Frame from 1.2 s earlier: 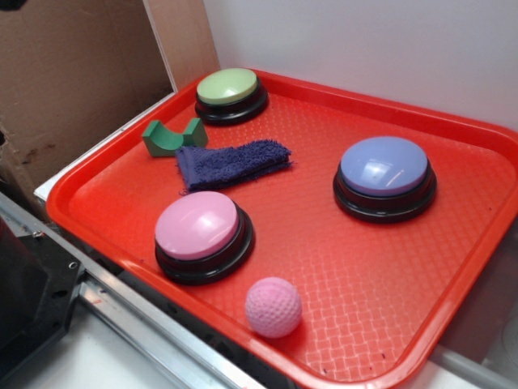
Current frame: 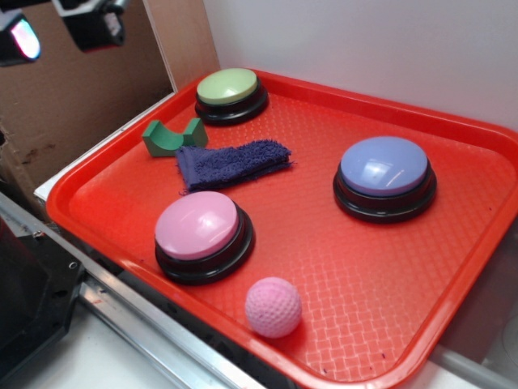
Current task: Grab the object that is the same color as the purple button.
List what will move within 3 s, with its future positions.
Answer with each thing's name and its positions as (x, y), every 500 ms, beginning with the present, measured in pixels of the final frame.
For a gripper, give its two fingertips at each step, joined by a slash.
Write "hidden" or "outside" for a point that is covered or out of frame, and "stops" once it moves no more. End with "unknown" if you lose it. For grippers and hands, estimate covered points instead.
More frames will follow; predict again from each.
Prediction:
dark purple folded cloth: (232, 165) (232, 165) (232, 165) (234, 165) (238, 165) (235, 161) (212, 156)
robot's right gripper: (42, 58)/(110, 45) (112, 118)/(174, 92) (164, 165)/(220, 139) (180, 185)/(230, 160) (197, 176)/(229, 160) (201, 170)/(226, 159) (173, 125)/(201, 119)

